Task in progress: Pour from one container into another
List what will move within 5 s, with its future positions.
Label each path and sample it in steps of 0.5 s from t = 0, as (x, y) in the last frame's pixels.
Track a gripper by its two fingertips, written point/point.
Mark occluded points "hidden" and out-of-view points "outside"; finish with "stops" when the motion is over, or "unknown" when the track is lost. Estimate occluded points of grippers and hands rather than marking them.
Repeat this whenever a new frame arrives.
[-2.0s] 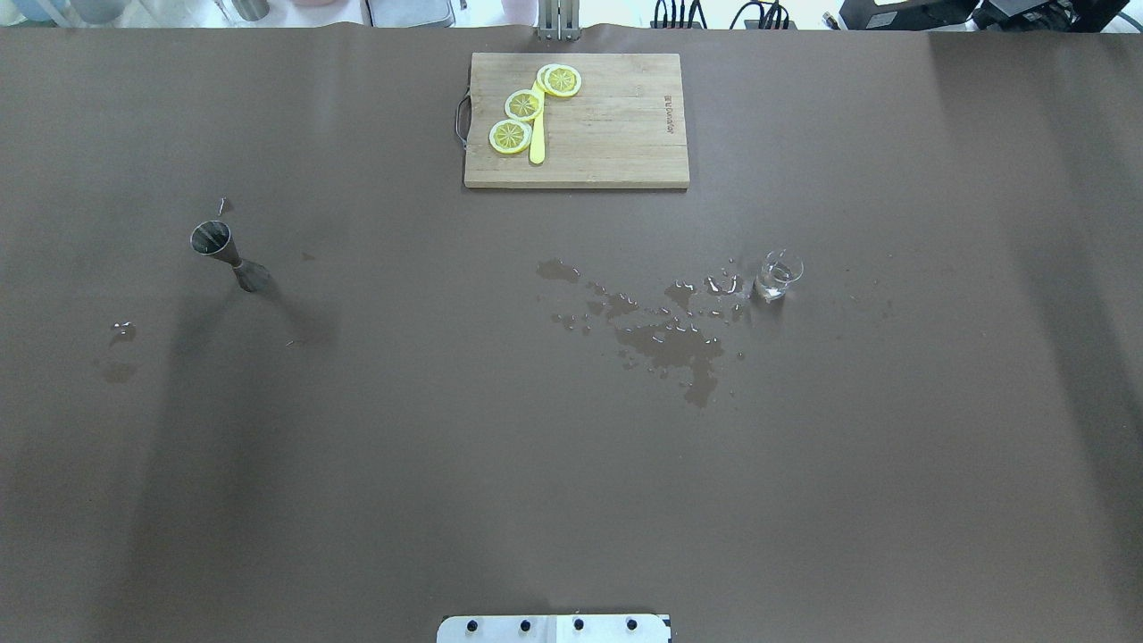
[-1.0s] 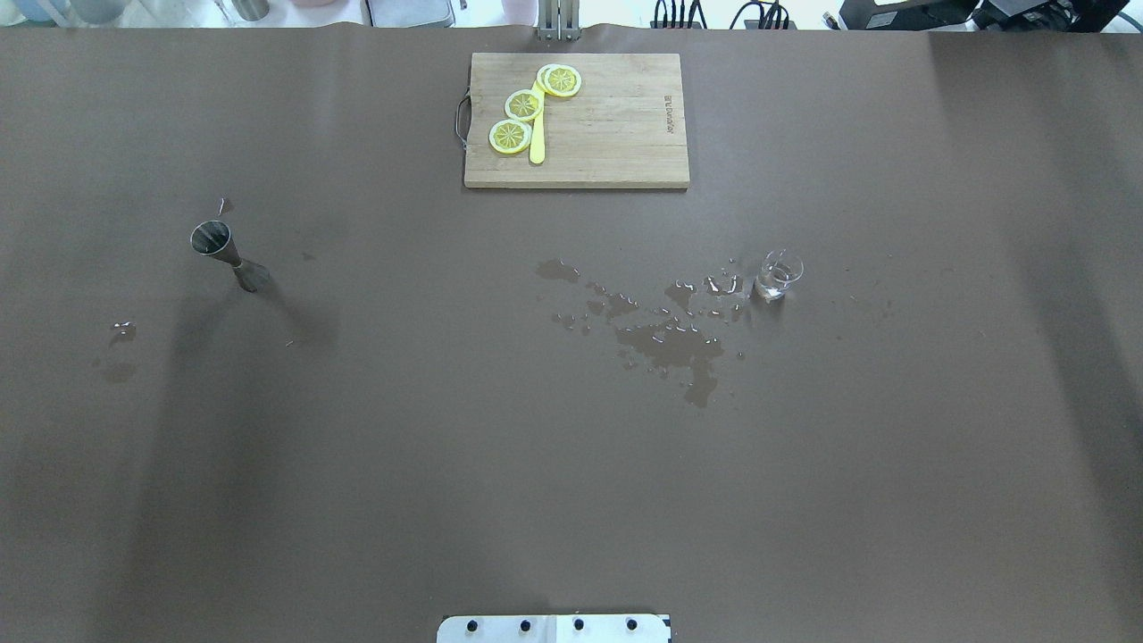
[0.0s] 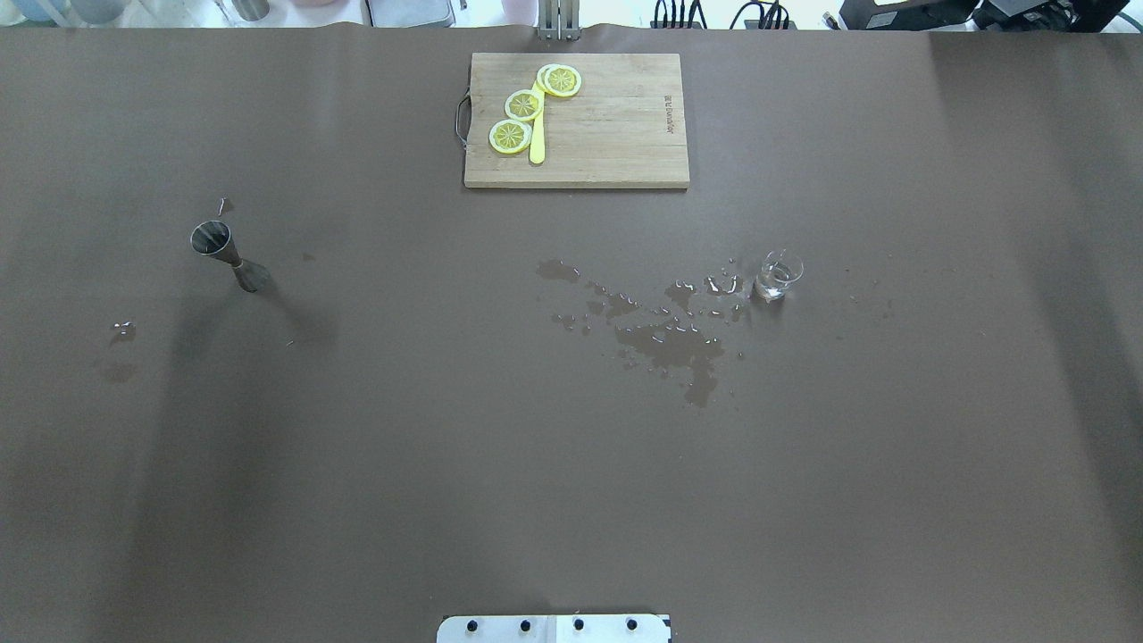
robot's left gripper: outside outside outside outside outside outside outside outside outside outside/(43, 192) (45, 228)/(113, 204)
robot's right gripper: outside outside outside outside outside (1133, 219)/outside (1104, 214)/outside (1101, 214)/(1129, 149) (1077, 228)/(1095, 157) (1027, 262)/(1039, 195) (977, 263)/(987, 200)

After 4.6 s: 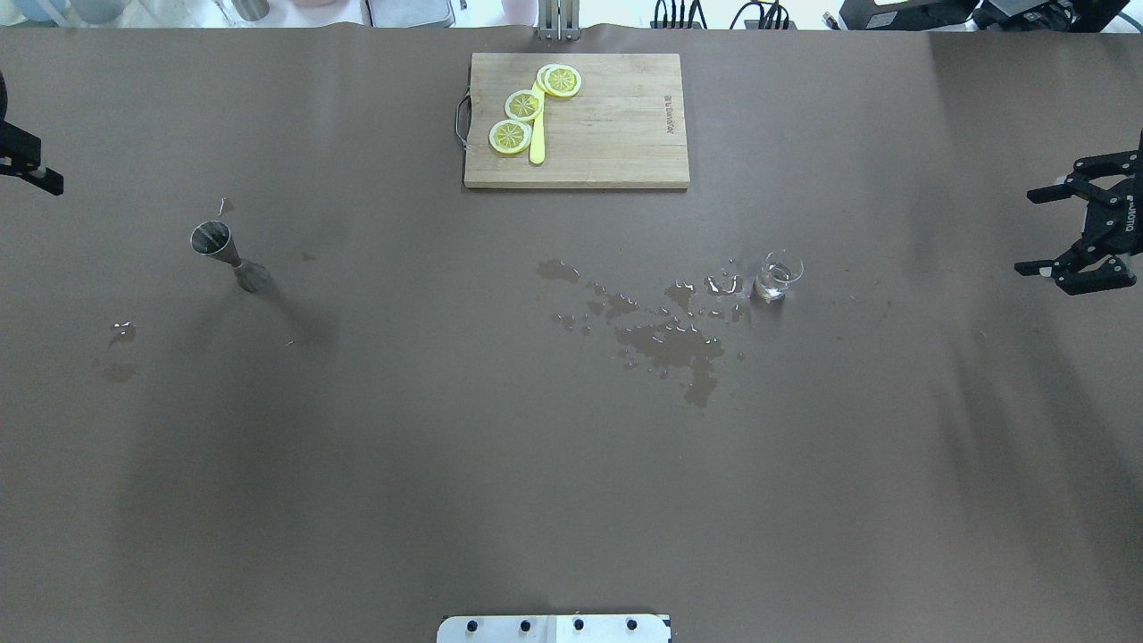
robot's left gripper: outside/(58, 190) (51, 235)/(119, 210) (92, 273)/(161, 250) (123, 299)/(194, 278) (130, 306)/(201, 285) (139, 307)/(211, 290) (147, 297)/(220, 283) (166, 281)/(236, 268) (171, 272)/(239, 259) (191, 267)/(257, 256) (196, 277)/(264, 269)
robot's right gripper: (1019, 265)/(1030, 199) (970, 260)/(980, 196) (951, 251)/(959, 189) (945, 262)/(942, 197) (939, 264)/(930, 198) (915, 275)/(904, 212) (876, 300)/(865, 237) (852, 298)/(842, 238) (848, 305)/(833, 246) (854, 317)/(836, 259) (849, 317)/(829, 259)

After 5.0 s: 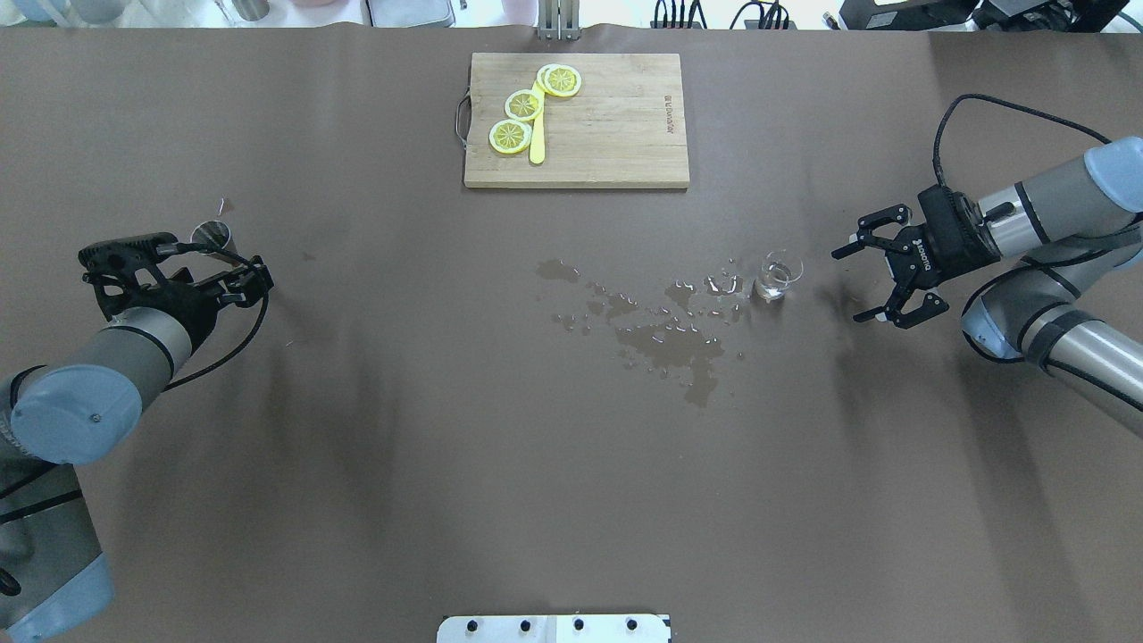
robot's left gripper: (196, 278)/(264, 269) (214, 284)/(280, 278) (205, 273)/(273, 267) (195, 269)/(262, 263) (208, 267)/(272, 260) (208, 266)/(271, 259) (215, 264)/(264, 259) (227, 264)/(258, 261) (222, 264)/(258, 260) stops
robot's right gripper: (849, 316)/(828, 259) (839, 310)/(817, 253) (821, 299)/(802, 242) (801, 299)/(784, 243) (790, 304)/(774, 248) (784, 303)/(768, 247) (778, 304)/(763, 249) (773, 304)/(760, 253) (769, 301)/(758, 259) stops

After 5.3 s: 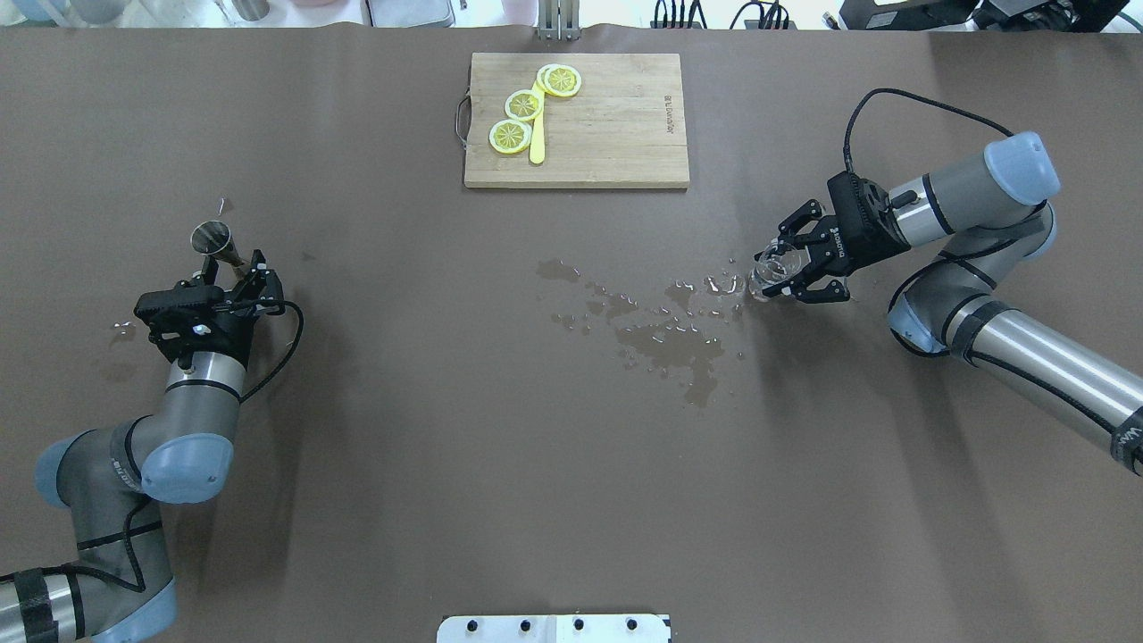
steel jigger: (230, 257) (231, 250) (232, 242) (267, 229) (350, 208) (433, 204) (497, 207) (573, 239) (645, 296) (674, 318) (672, 300)
small clear glass cup: (768, 275) (760, 235) (751, 195) (765, 170) (810, 166) (823, 171) (824, 176) (827, 179) (830, 183) stops
robot's left gripper: (218, 257)/(262, 252) (215, 250)/(255, 246) (235, 242)/(251, 240) (252, 221)/(268, 220) (360, 195)/(376, 198) (443, 200)/(458, 206) (506, 204)/(520, 210) (595, 243)/(609, 252) (654, 300)/(666, 314) (684, 313)/(694, 328) (676, 287)/(686, 302)
robot's right gripper: (764, 292)/(757, 262) (757, 269)/(751, 239) (736, 226)/(733, 195) (748, 191)/(749, 157) (807, 191)/(809, 154) (806, 207)/(807, 171) (810, 212)/(810, 175) (812, 214)/(811, 178) (815, 218)/(815, 182) (816, 222)/(814, 185) (820, 226)/(817, 190)

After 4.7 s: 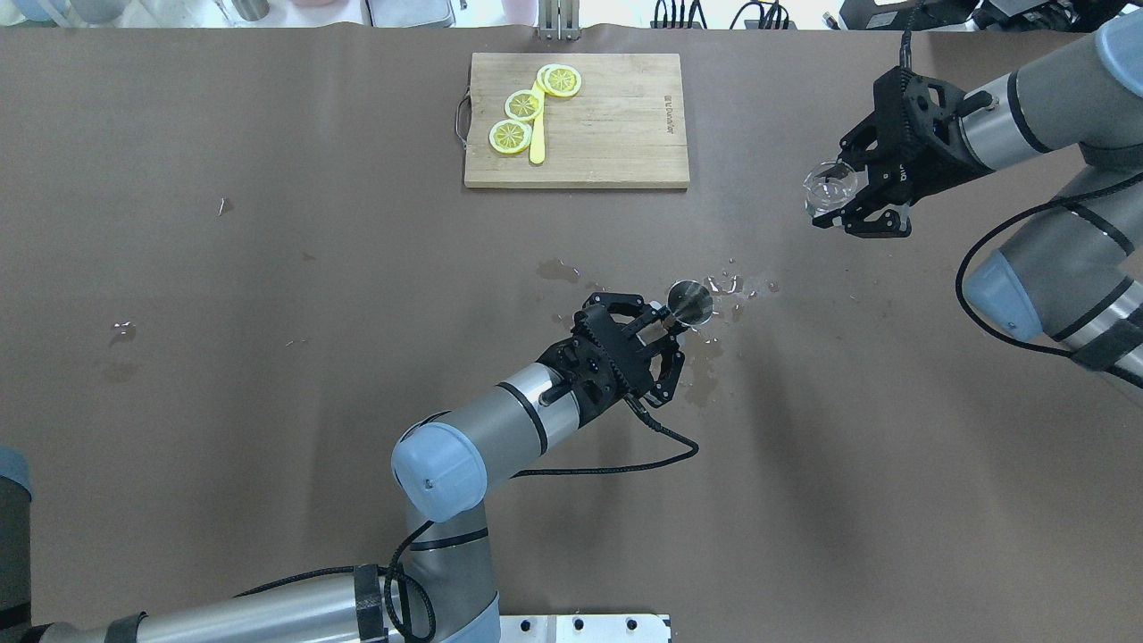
steel jigger: (680, 313) (665, 289) (652, 277) stops
small clear glass cup: (831, 188) (837, 191) (825, 207) (802, 209) (777, 205) (766, 207) (758, 207) (750, 210) (743, 222) (738, 233) (727, 233)
robot's left gripper: (683, 302)/(694, 317) (665, 275)/(676, 289) (654, 266)/(665, 280) stops
robot's right gripper: (816, 223)/(814, 186) (823, 226)/(820, 187) (815, 240)/(810, 199) (792, 242)/(787, 203) (772, 244)/(766, 204) (764, 248)/(759, 208) (755, 248)/(748, 208) (753, 239)/(744, 199) (749, 259)/(739, 219) (750, 273)/(739, 233) (739, 272)/(728, 232)

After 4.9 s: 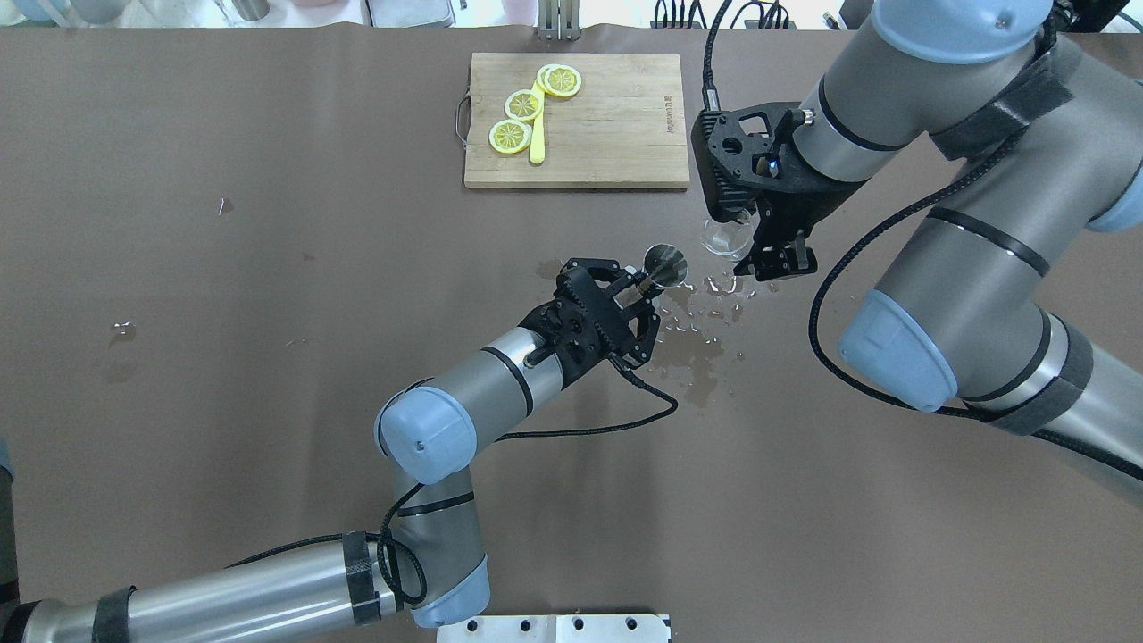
small clear glass cup: (729, 232) (721, 235) (718, 238) (720, 239) (718, 238) (719, 241) (713, 238) (705, 235) (698, 229) (692, 230) (689, 232)

